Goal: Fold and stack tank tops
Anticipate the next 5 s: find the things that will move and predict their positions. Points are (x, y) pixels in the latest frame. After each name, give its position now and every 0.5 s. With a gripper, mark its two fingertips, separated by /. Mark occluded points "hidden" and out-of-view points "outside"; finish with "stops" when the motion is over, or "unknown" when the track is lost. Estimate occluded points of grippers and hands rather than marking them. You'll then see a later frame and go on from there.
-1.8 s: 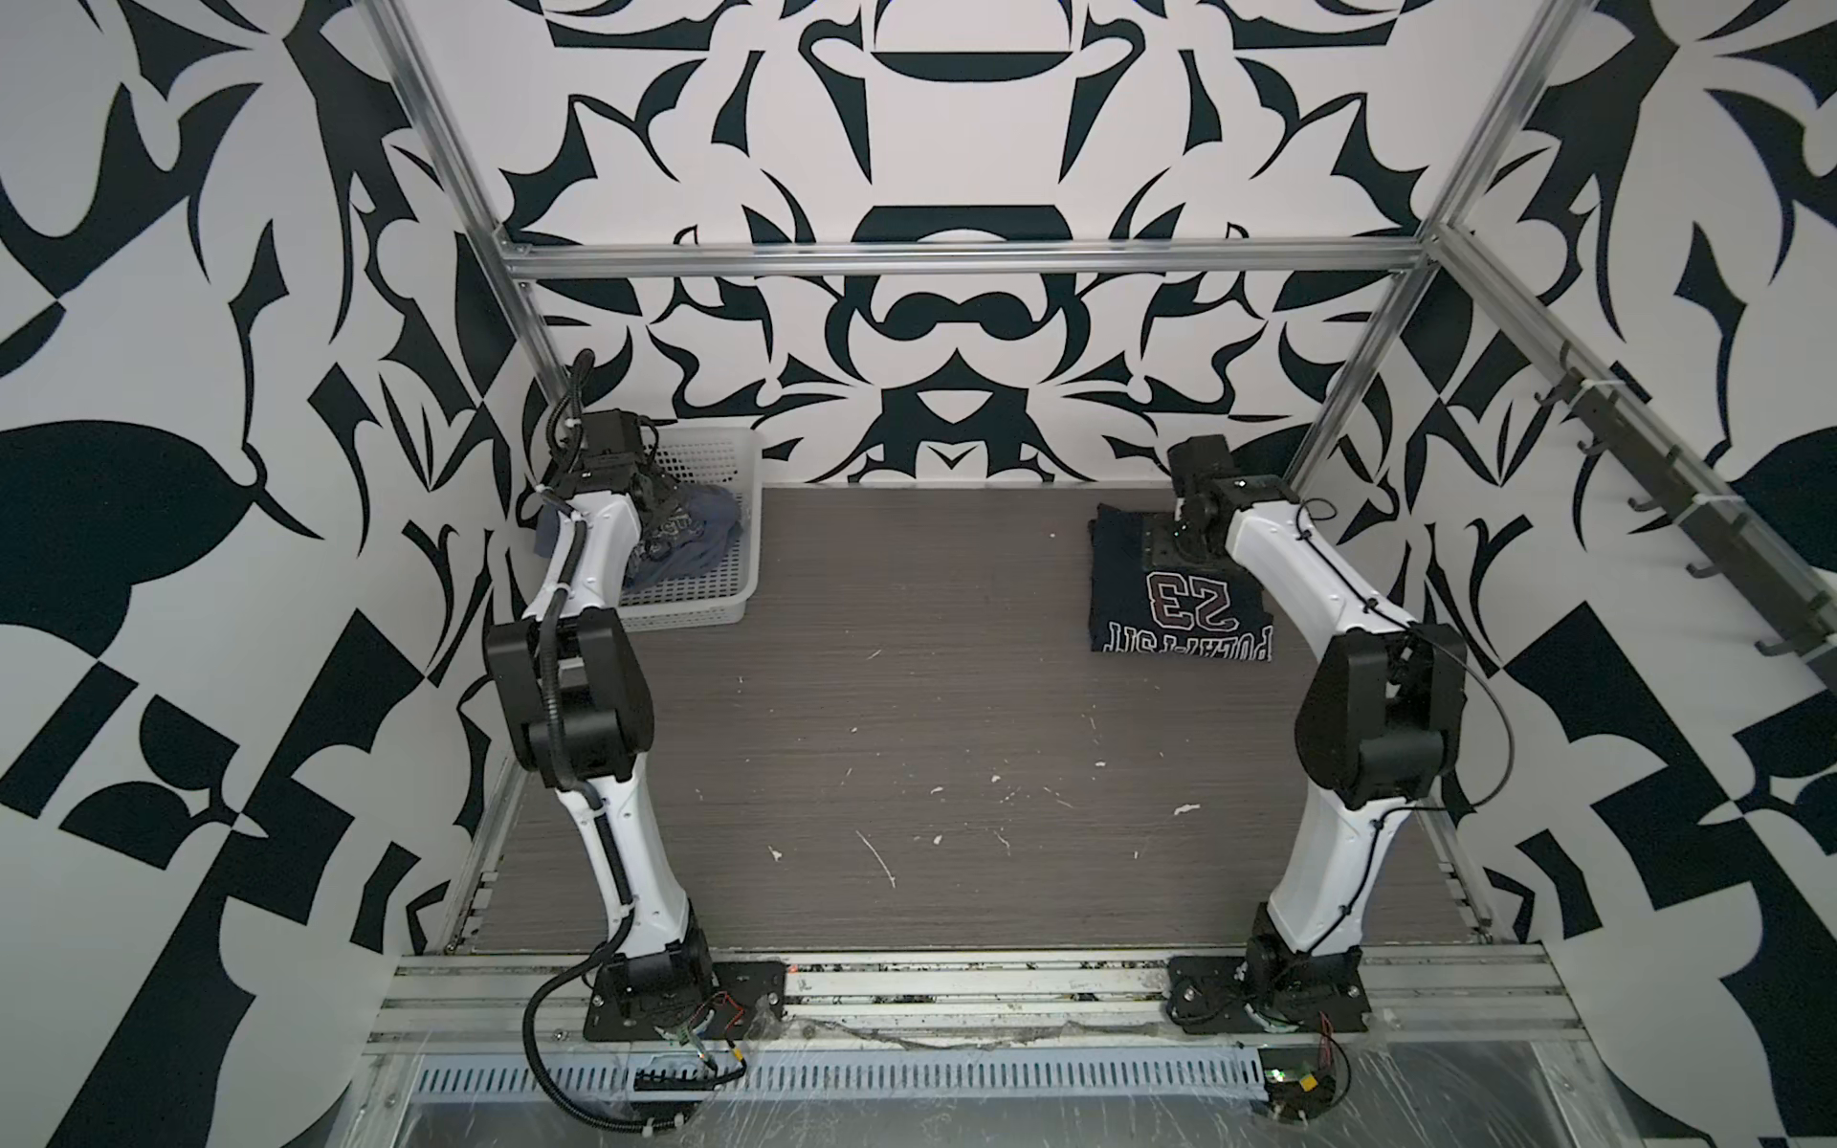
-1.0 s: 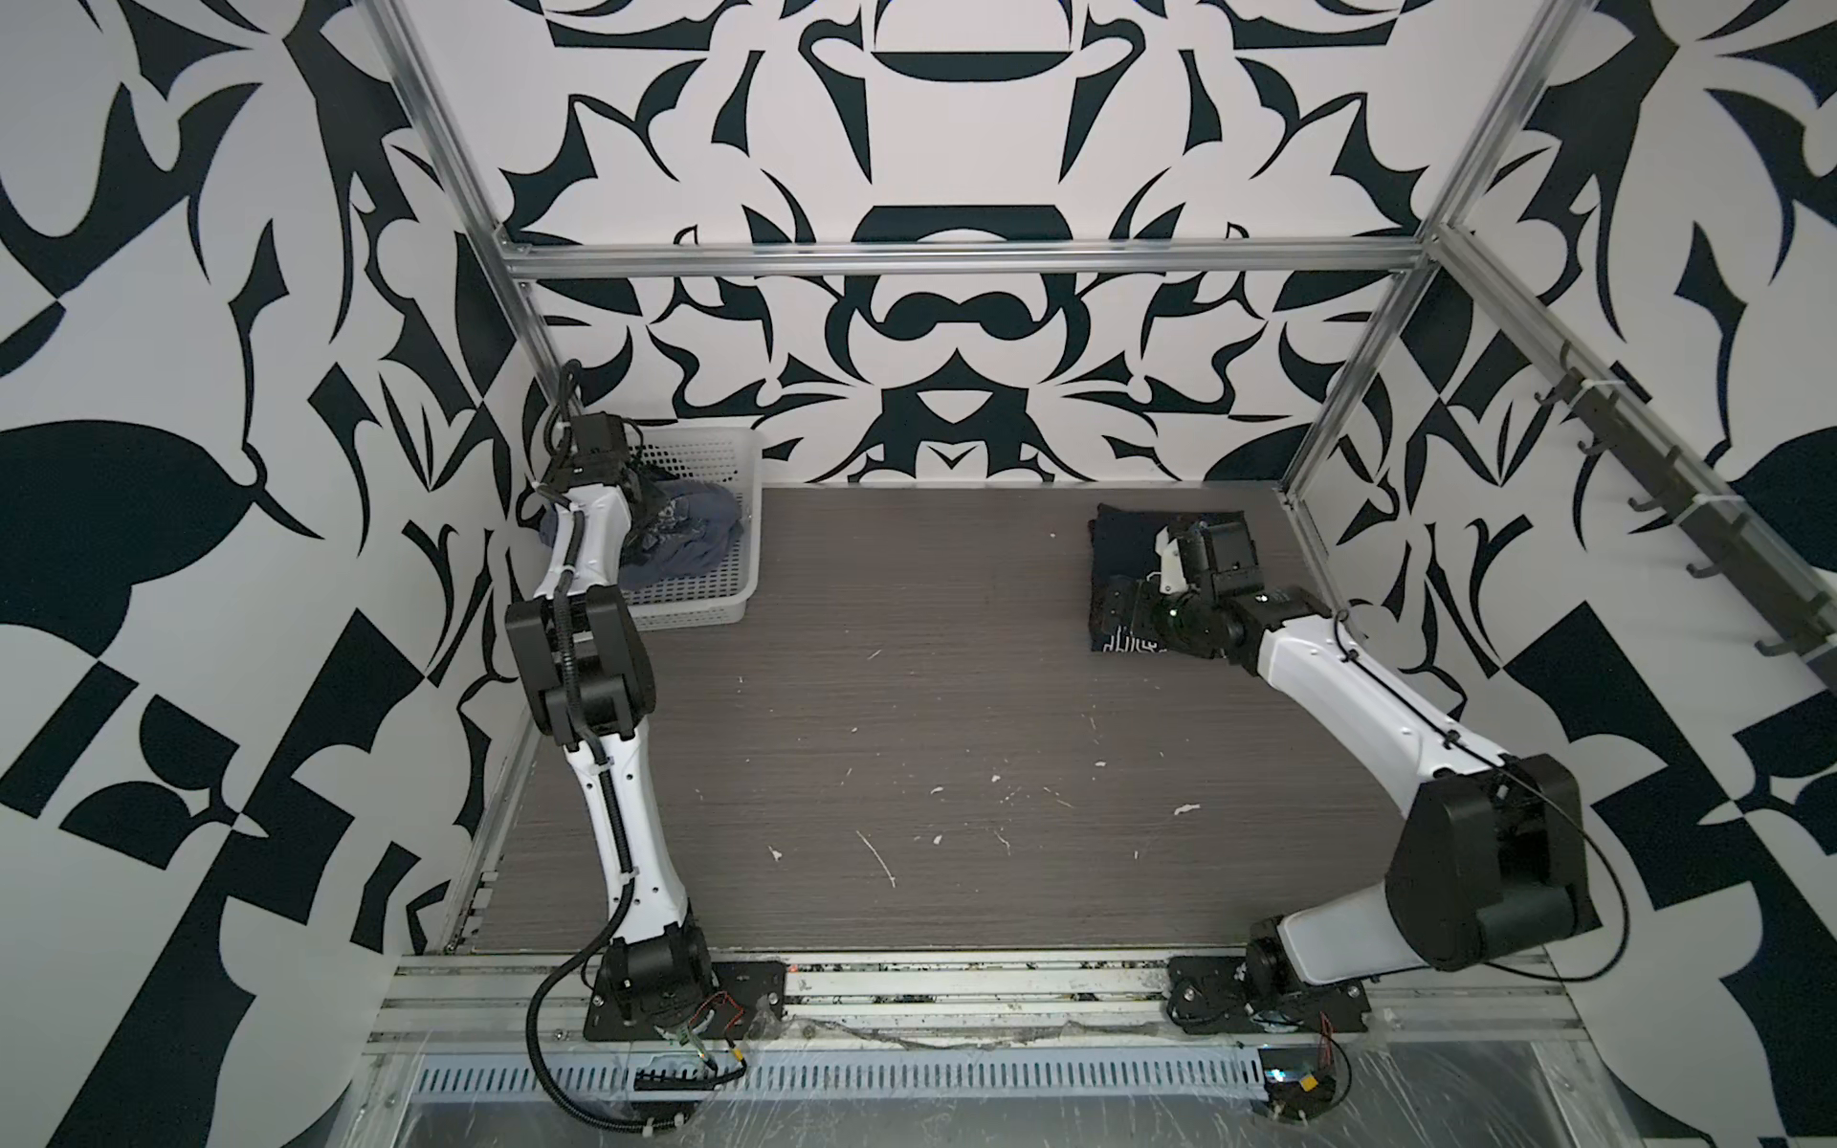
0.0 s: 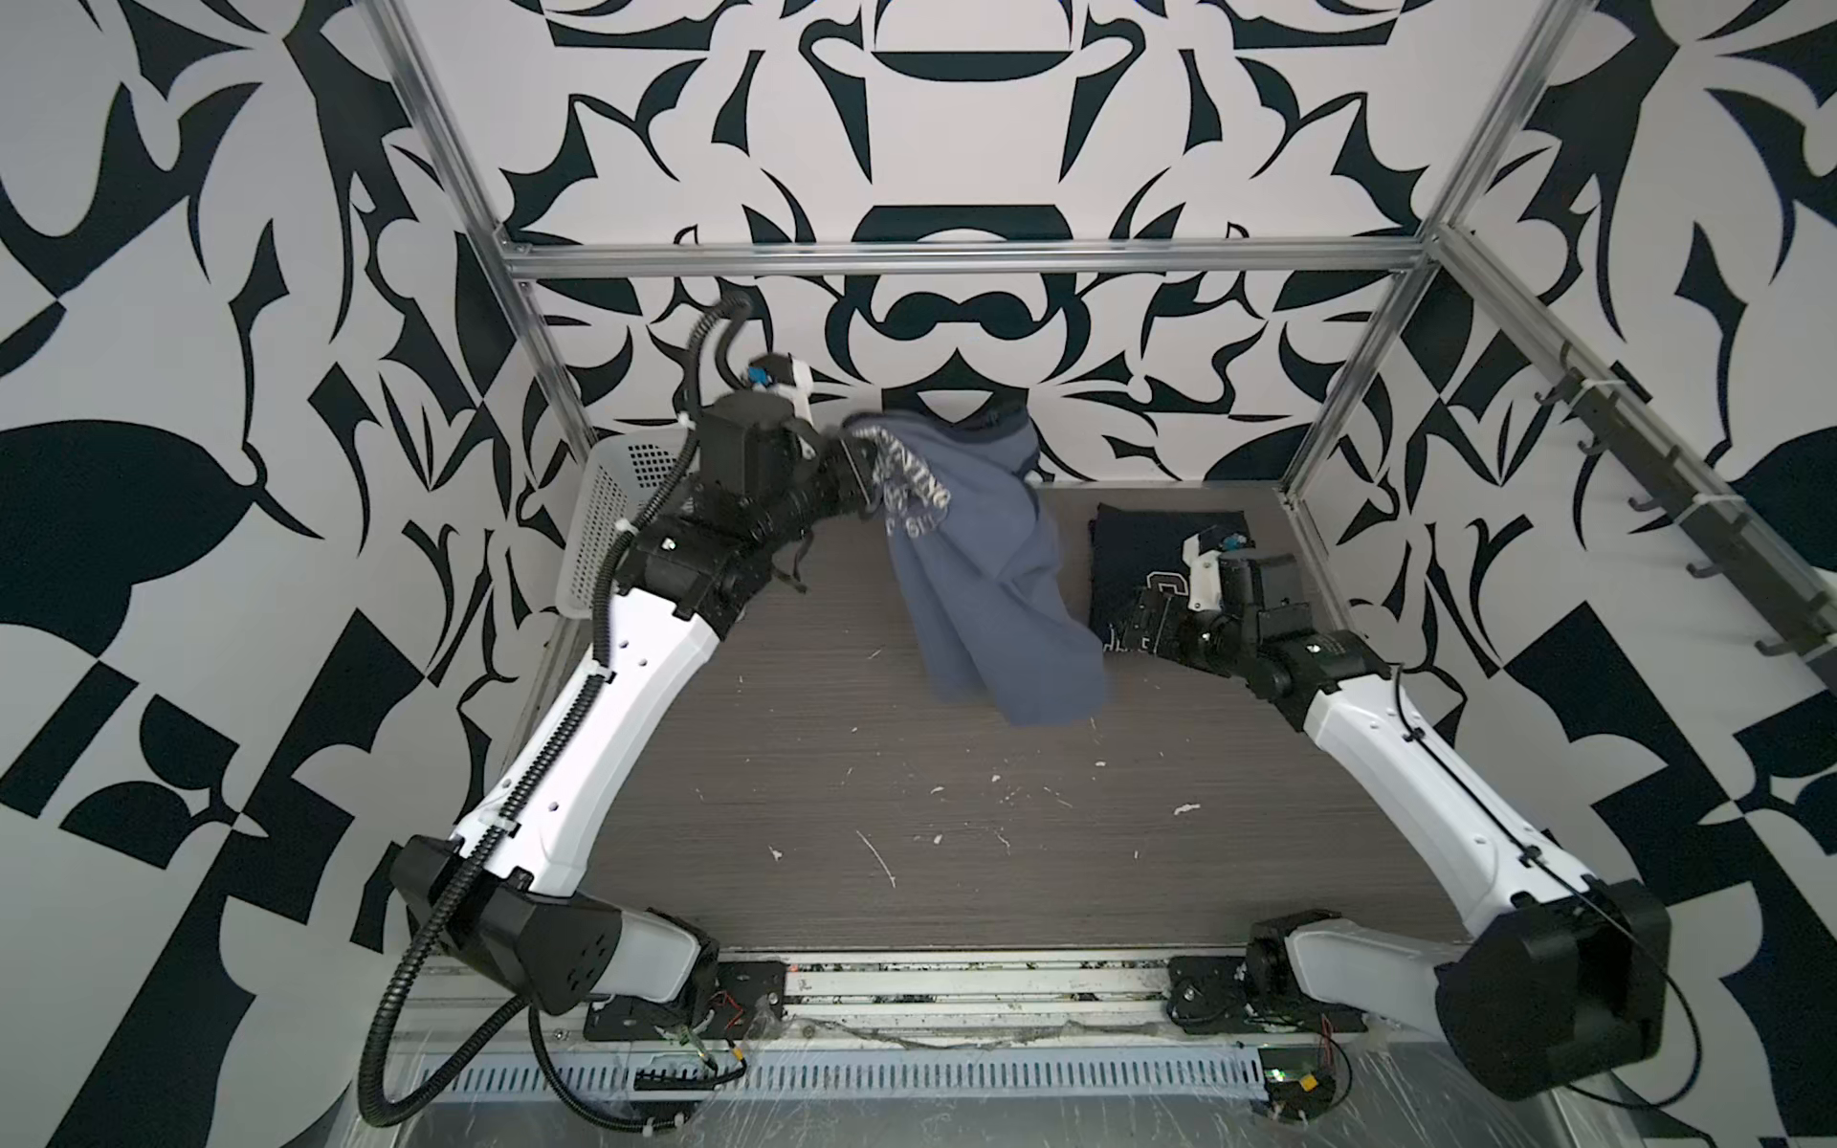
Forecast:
blue-gray tank top: (979, 563) (973, 709) (973, 709) (973, 709) (973, 709) (973, 705) (997, 610) (998, 626) (963, 688) stops
left gripper: (864, 474)/(864, 462) (907, 588)/(930, 568) (970, 610)/(998, 593) (1007, 623)/(1039, 608) (1009, 623)/(1036, 610) (1010, 612)/(1025, 604) (873, 494)/(876, 484) (764, 607)/(765, 595) (740, 728)/(745, 716) (742, 770)/(766, 752) (741, 766)/(756, 755)
right gripper: (1134, 637)/(1139, 597) (1102, 680)/(1111, 643) (1111, 711)/(1122, 675) (1100, 743)/(1113, 707) (1069, 779)/(1081, 745) (1081, 785)/(1086, 765) (1168, 705)/(1171, 694) (1190, 723)/(1193, 712) (1172, 766)/(1175, 755) (1173, 786)/(1178, 759) (1181, 789)/(1187, 753)

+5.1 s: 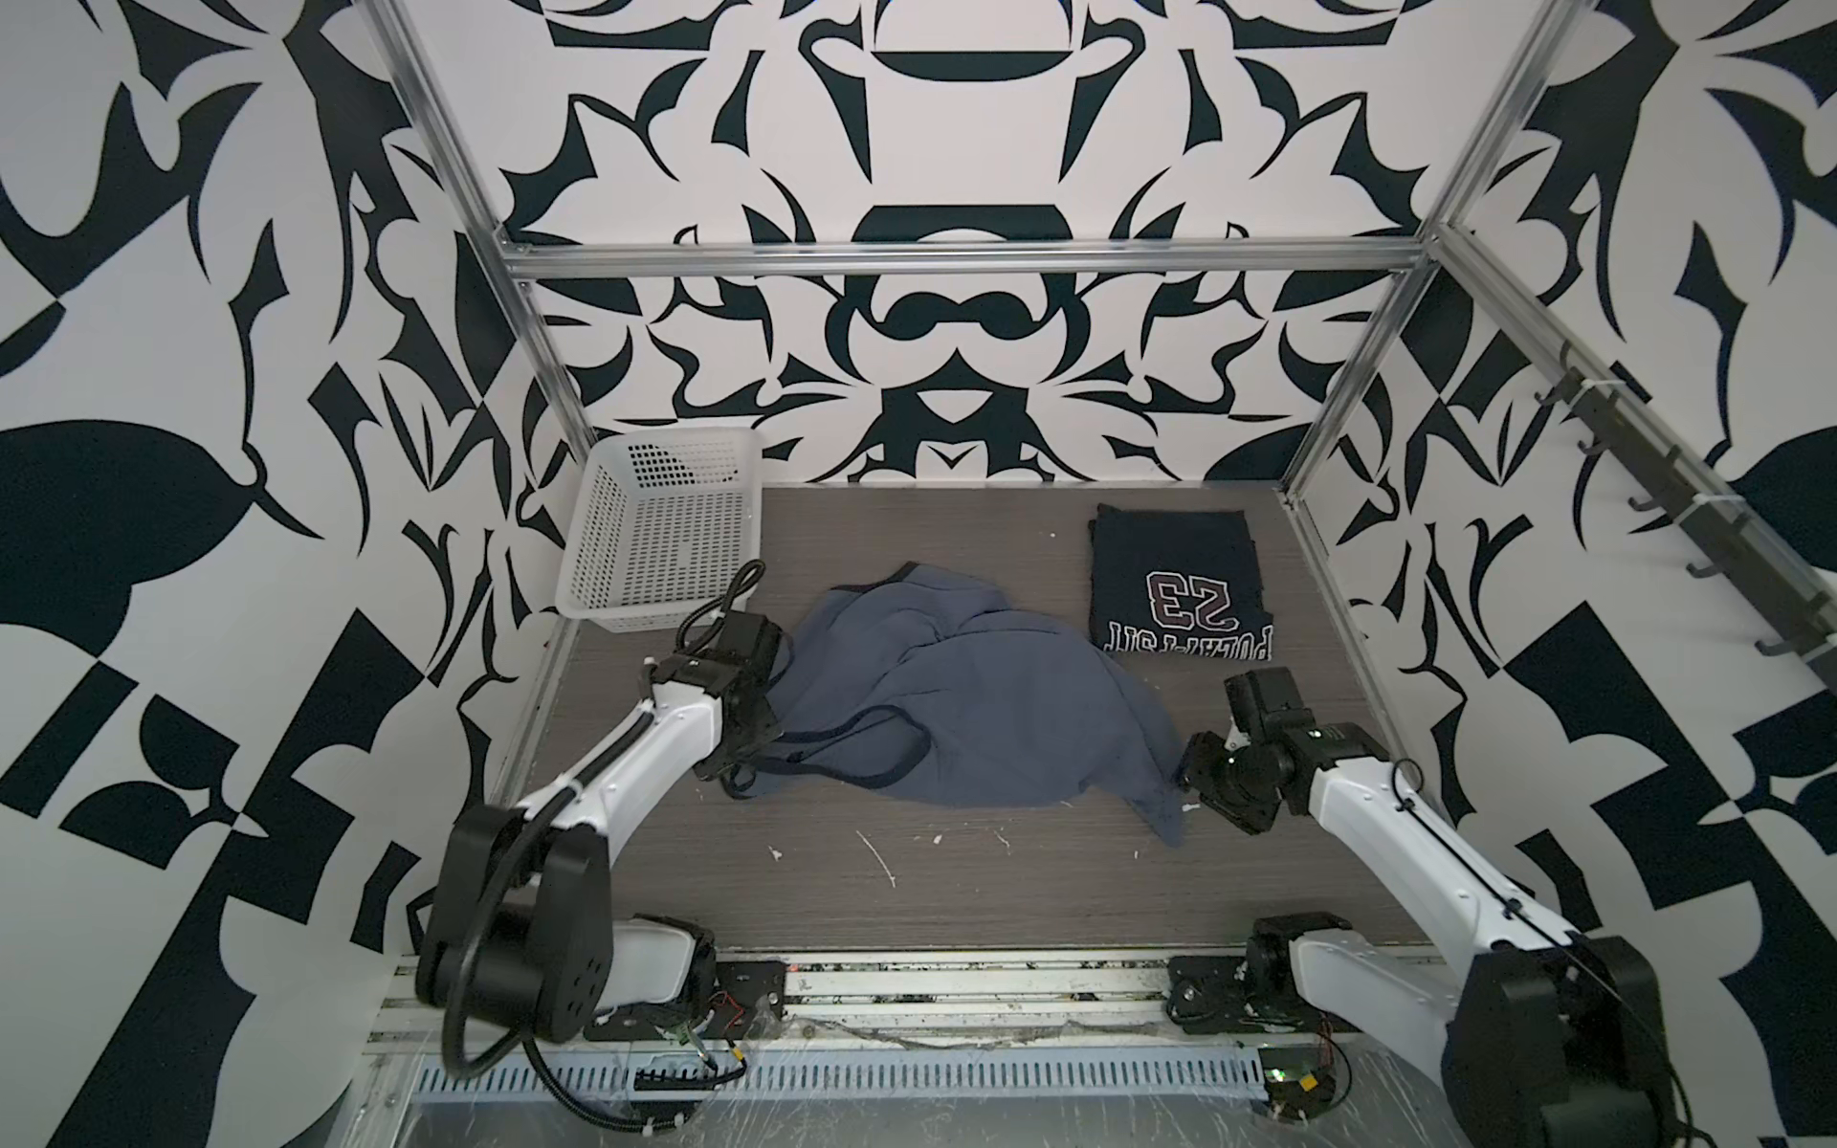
blue-gray tank top: (956, 700) (956, 702) (956, 705) (950, 704) (936, 697) (994, 607) (1035, 586) (1042, 618) (1021, 619) (1021, 550) (975, 655)
left gripper: (740, 763)/(752, 755) (737, 747)/(747, 738) (734, 730)/(741, 722) (703, 693)/(708, 684) (629, 626)/(632, 614) (680, 517)/(682, 505) (721, 620)/(724, 608) (710, 603)/(713, 592) (706, 528)/(711, 517) (678, 472)/(682, 461) (693, 674)/(696, 662)
right gripper: (1183, 789)/(1188, 752) (1174, 798)/(1178, 771) (1165, 807)/(1168, 789) (1199, 762)/(1202, 750) (1297, 637)/(1303, 623) (1285, 477)/(1288, 465) (1304, 551)/(1307, 536) (1350, 563)/(1355, 547) (1312, 518)/(1316, 505) (1314, 471)/(1319, 458) (1248, 679)/(1251, 667)

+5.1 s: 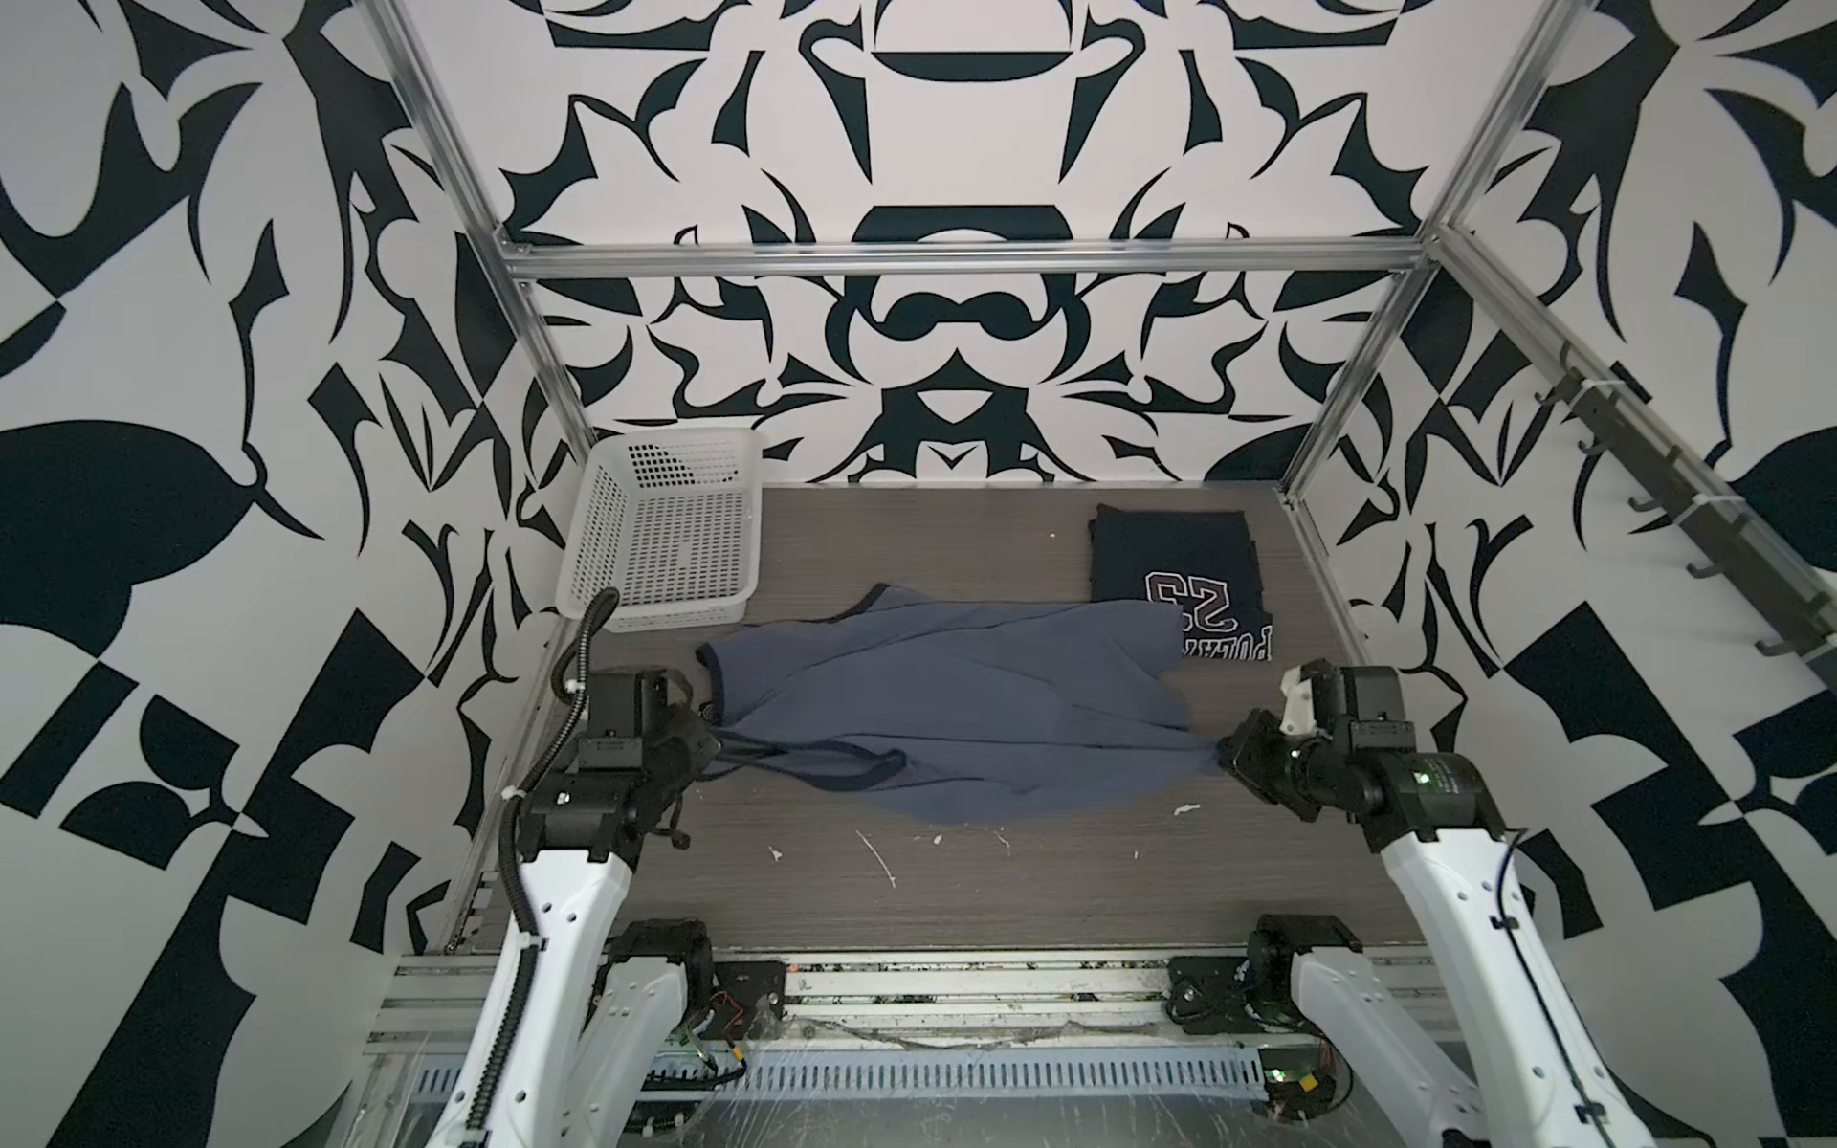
blue-gray tank top: (956, 703) (958, 720) (961, 726) (961, 726) (961, 726) (961, 726) (961, 728) (961, 735) (961, 736) (961, 744) (961, 755)
left gripper: (703, 749)/(706, 738) (734, 784)/(741, 768) (832, 784)/(850, 758) (887, 784)/(906, 760) (918, 787)/(936, 766) (922, 797)/(936, 781) (926, 836)/(935, 824) (909, 868)/(919, 857) (912, 874)/(923, 863) (897, 896)/(908, 884) (883, 864)/(897, 848)
right gripper: (1217, 758)/(1220, 746) (1223, 806)/(1227, 785) (1228, 798)/(1237, 763) (1193, 789)/(1205, 754) (1173, 783)/(1187, 748) (1171, 781)/(1185, 746) (1162, 775)/(1177, 744) (1153, 755)/(1167, 726) (1149, 748)/(1163, 718) (1153, 741)/(1166, 710) (1164, 703)/(1174, 675)

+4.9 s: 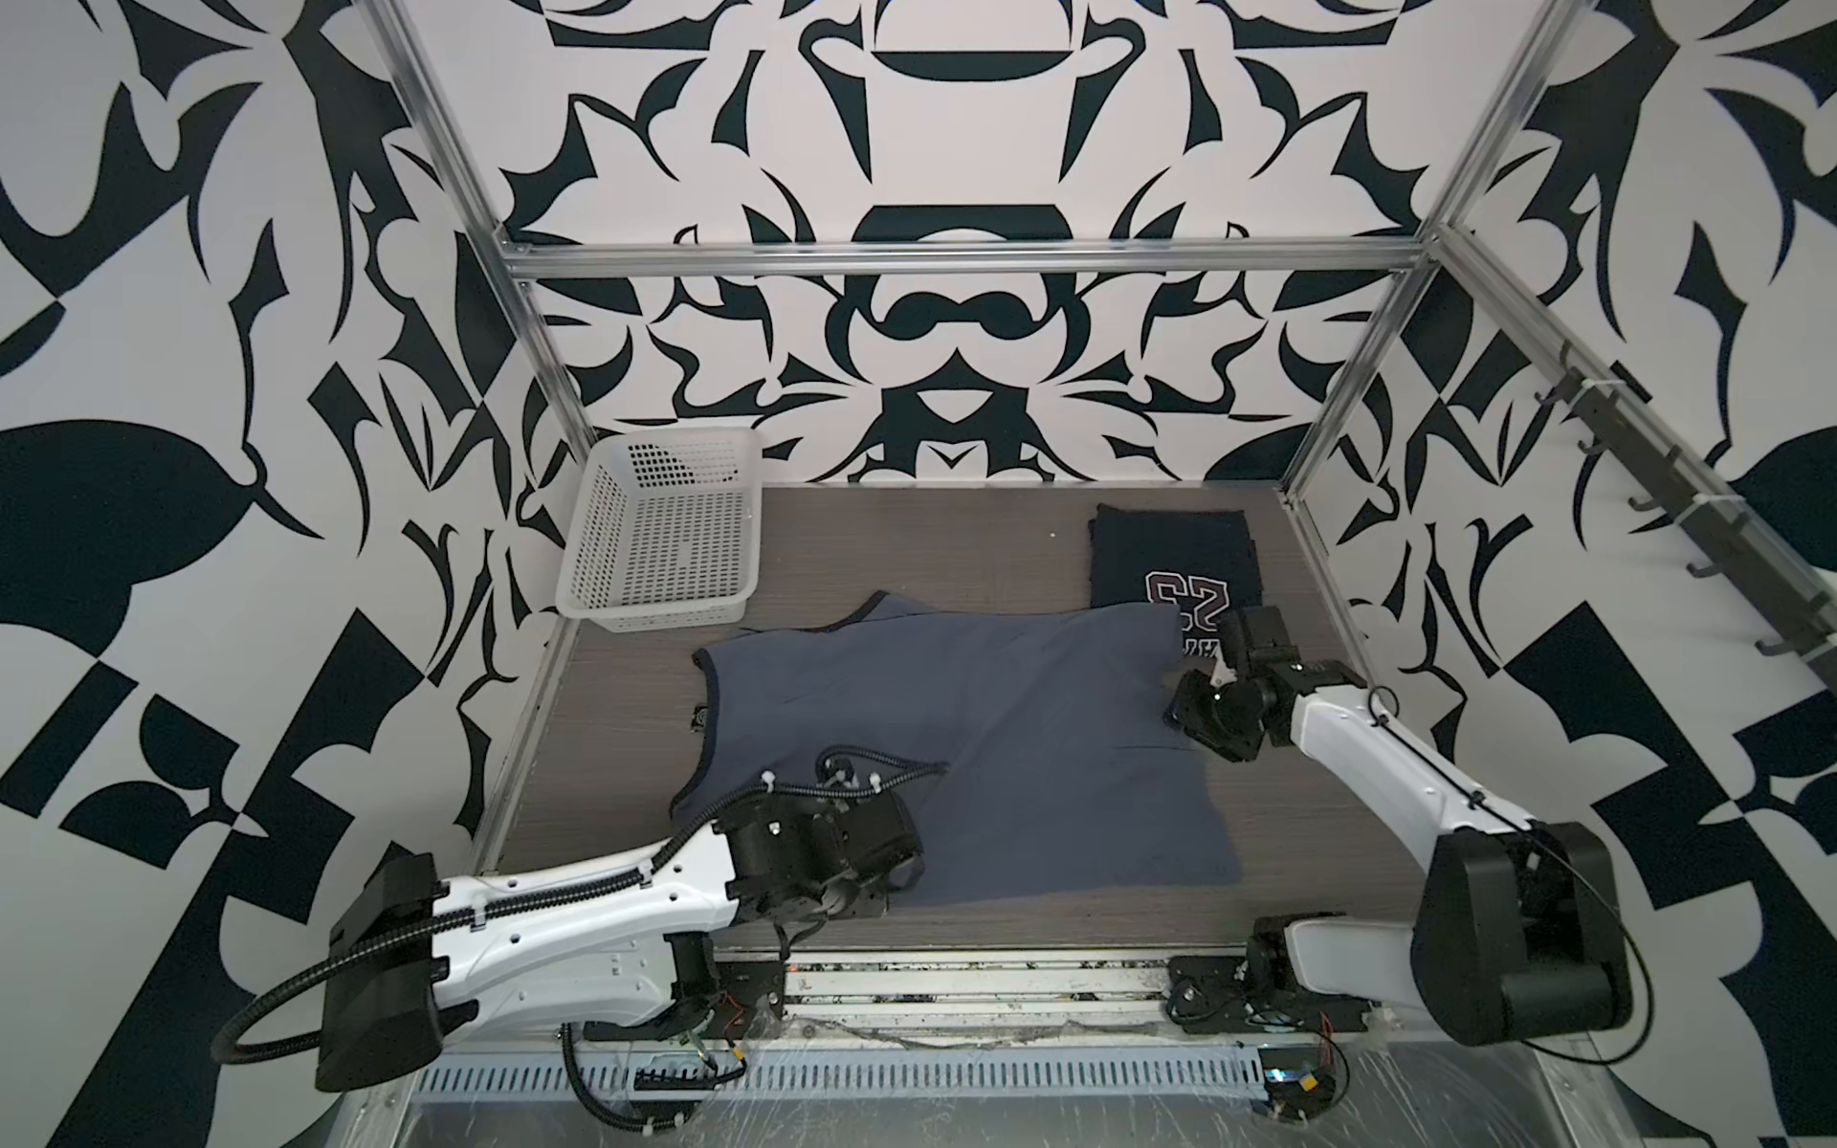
blue-gray tank top: (961, 755) (959, 755) (951, 757) (930, 755) (999, 732) (982, 784) (982, 784) (982, 784) (982, 784) (970, 775) (953, 769)
folded navy number 23 tank top: (1177, 583) (1177, 583) (1177, 583) (1177, 583) (1214, 568) stops
left gripper: (884, 898)/(896, 884) (874, 774)/(895, 756) (860, 780)/(873, 770) (851, 786)/(862, 777) (914, 762)/(926, 753) (893, 798)/(904, 789) (898, 608)/(933, 594) (904, 629)/(939, 608) (908, 627)/(929, 614) (893, 617)/(904, 608) (872, 607)/(883, 599)
right gripper: (1165, 723)/(1177, 692) (1139, 651)/(1147, 635) (1061, 662)/(1067, 647) (1041, 628)/(1046, 616) (1121, 613)/(1127, 601) (1125, 677)/(1131, 666) (1139, 643)/(1148, 631) (1157, 660)/(1162, 649) (1168, 660)/(1174, 649) (1171, 644)/(1177, 631) (1149, 616)/(1156, 602)

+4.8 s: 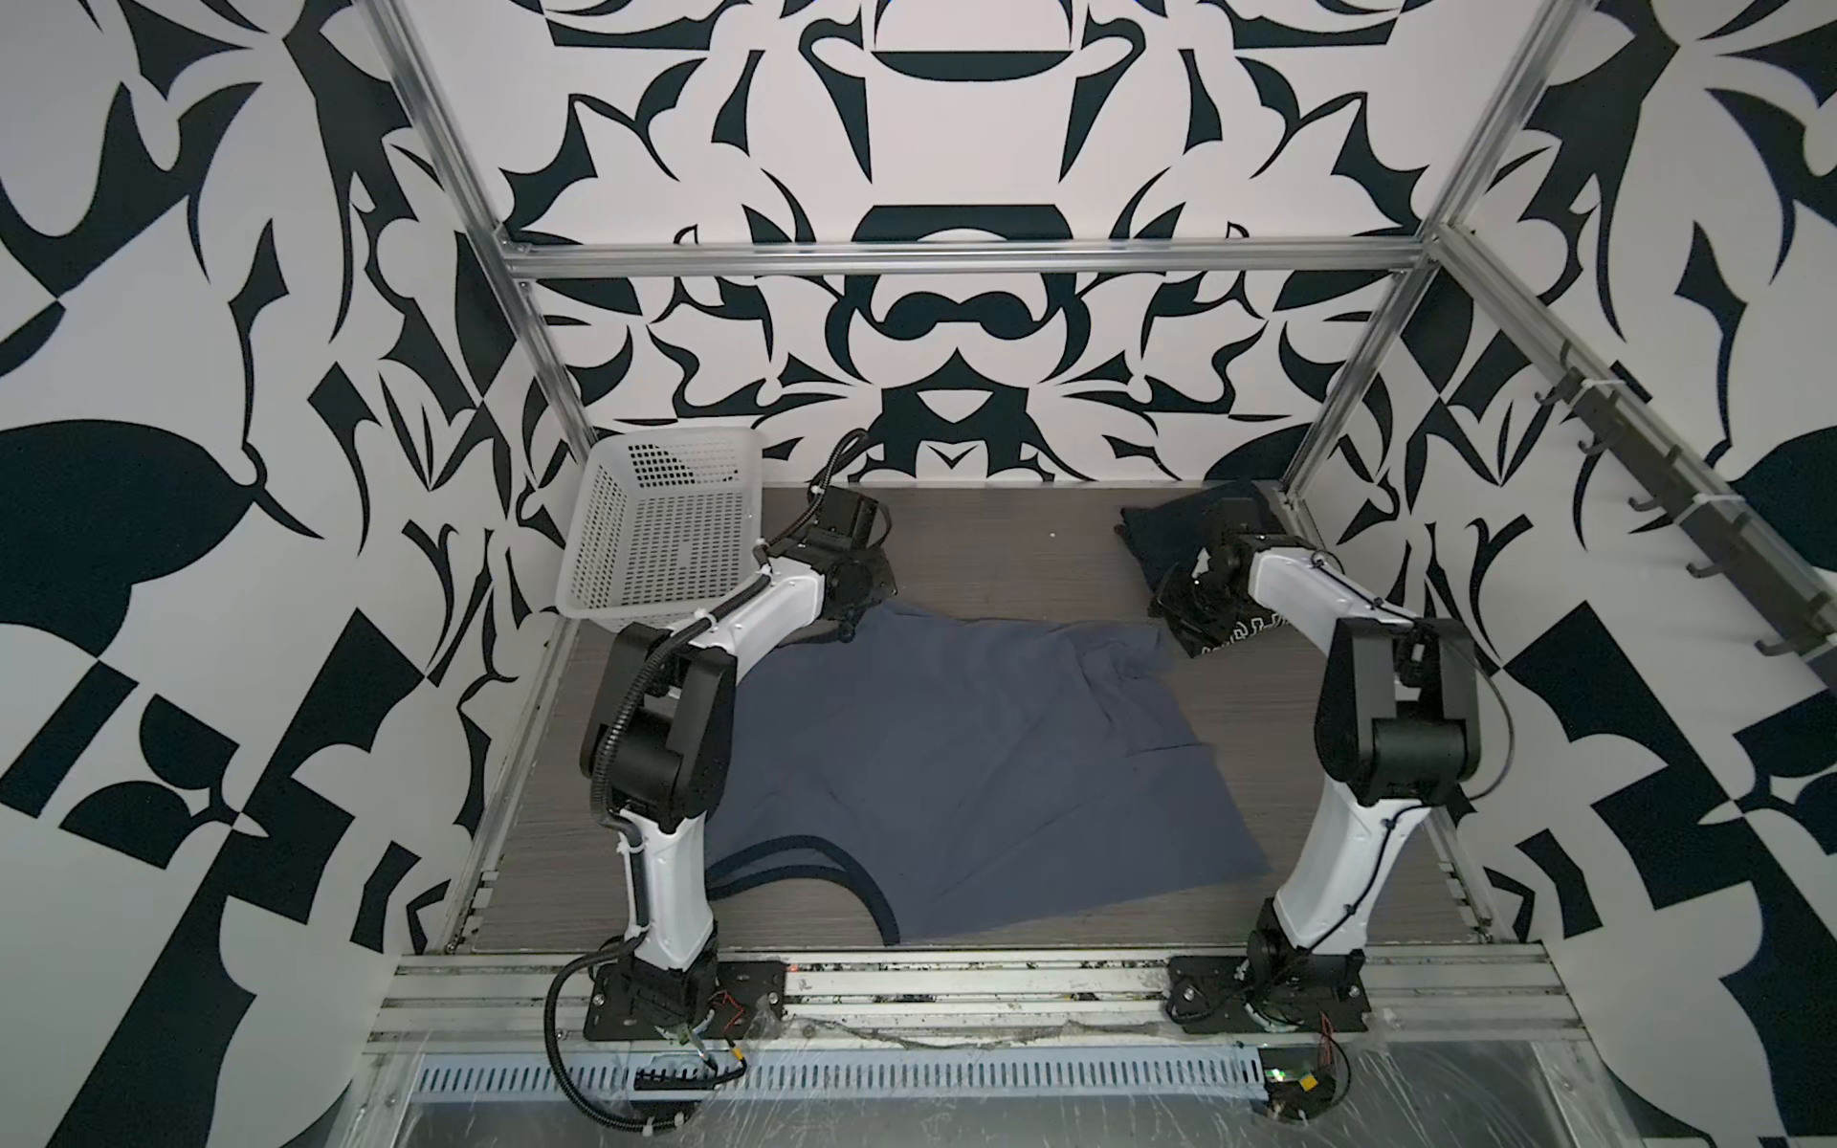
left gripper: (870, 606)/(881, 597) (874, 610)/(885, 601) (853, 611)/(865, 603) (836, 654)/(853, 639) (838, 674)/(854, 659) (841, 663)/(853, 654) stops
right gripper: (1154, 617)/(1160, 603) (1144, 615)/(1151, 601) (1153, 621)/(1155, 596) (1145, 662)/(1149, 630) (1122, 658)/(1130, 629) (1105, 617)/(1114, 592) (1104, 606)/(1112, 586) (1097, 610)/(1106, 589) (1092, 610)/(1099, 594) (1091, 607)/(1097, 595) (1104, 619)/(1110, 608)

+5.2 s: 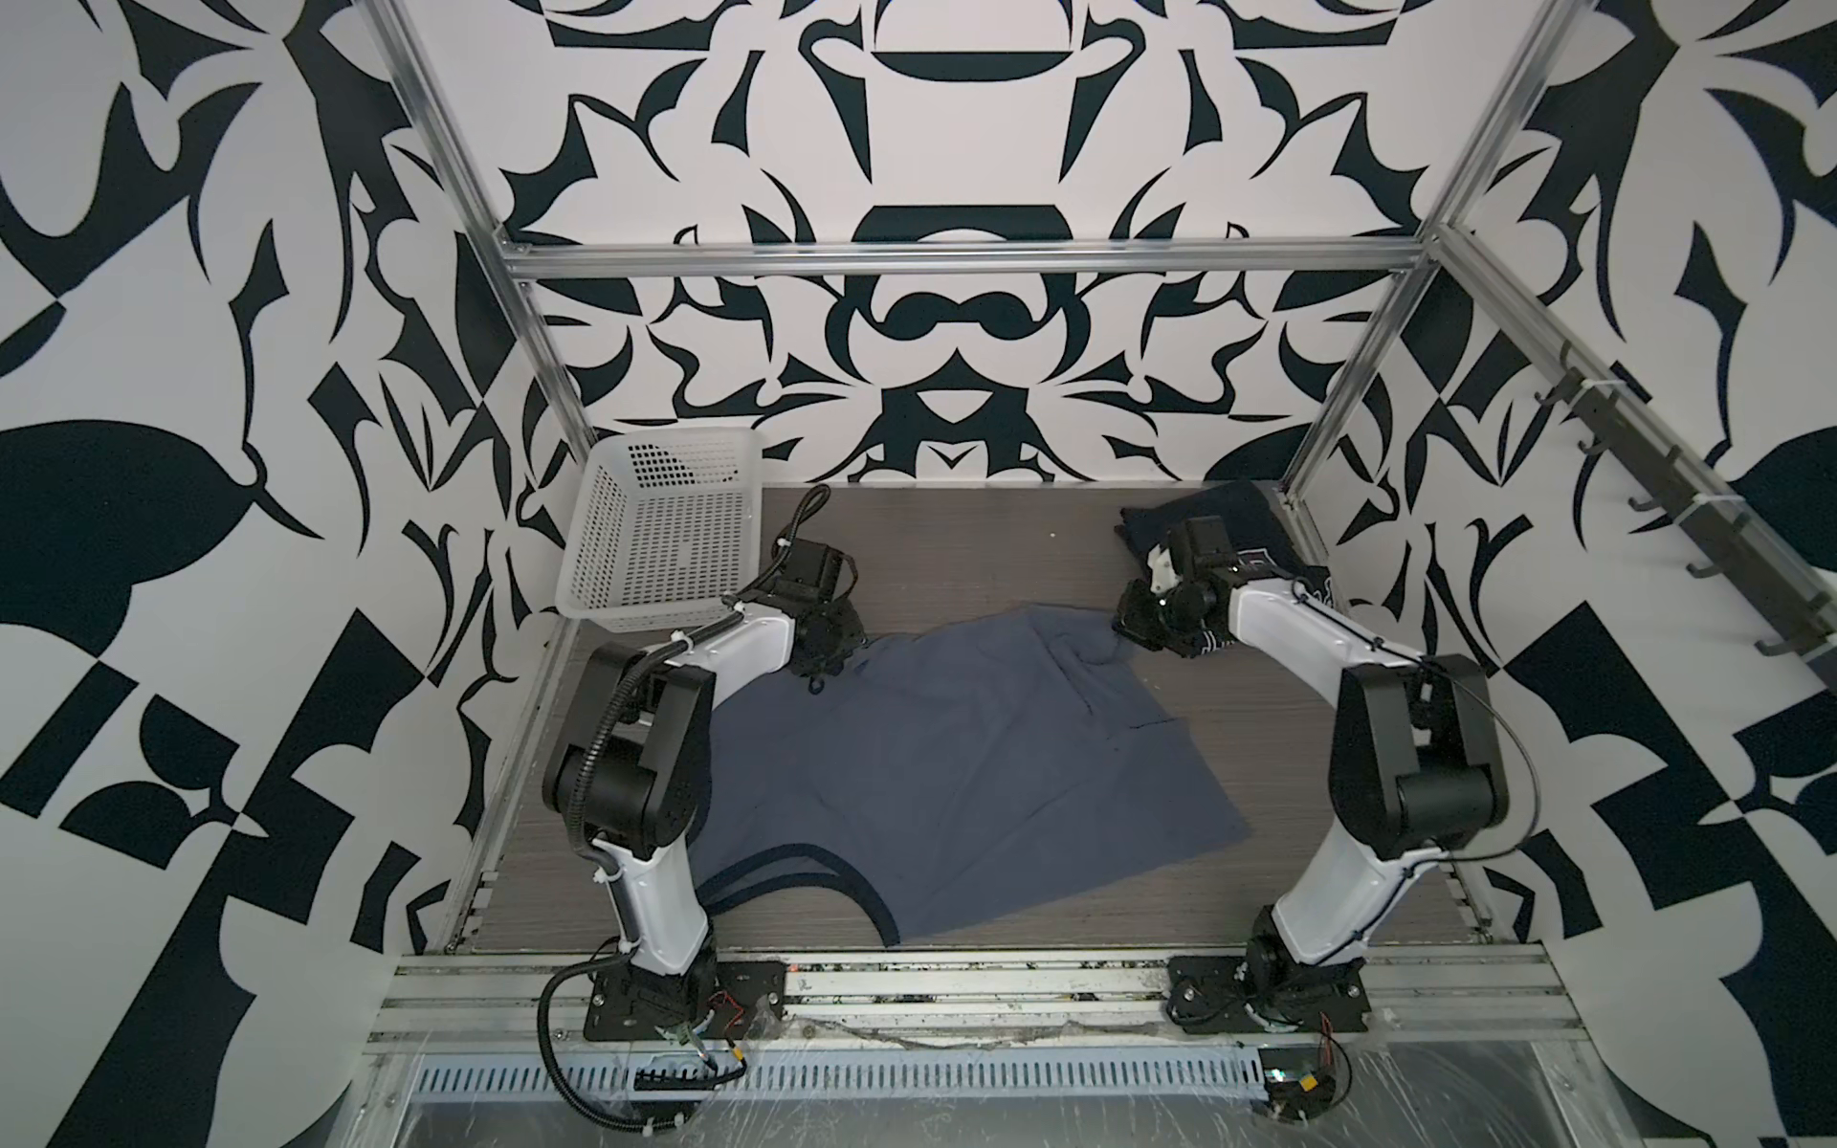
blue-gray tank top: (941, 772) (941, 782) (941, 793) (943, 784) (945, 769) (947, 755) (955, 742) (964, 722) (964, 720) (964, 735) (964, 746)
left gripper: (844, 654)/(855, 646) (844, 663)/(855, 655) (844, 673)/(855, 664) (848, 654)/(858, 645) (853, 628)/(862, 619) (857, 602)/(866, 594) (866, 589)/(875, 580) (864, 579)/(873, 570) (866, 582)/(875, 573) (876, 620)/(884, 611) (896, 683)/(907, 674)
right gripper: (1114, 629)/(1119, 617) (1137, 648)/(1144, 635) (1161, 668)/(1169, 654) (1165, 647)/(1173, 634) (1165, 616)/(1172, 604) (1165, 586)/(1171, 574) (1149, 554)/(1155, 542) (1130, 521)/(1136, 510) (1130, 537)/(1136, 525) (1157, 580)/(1162, 568) (1171, 643)/(1177, 631)

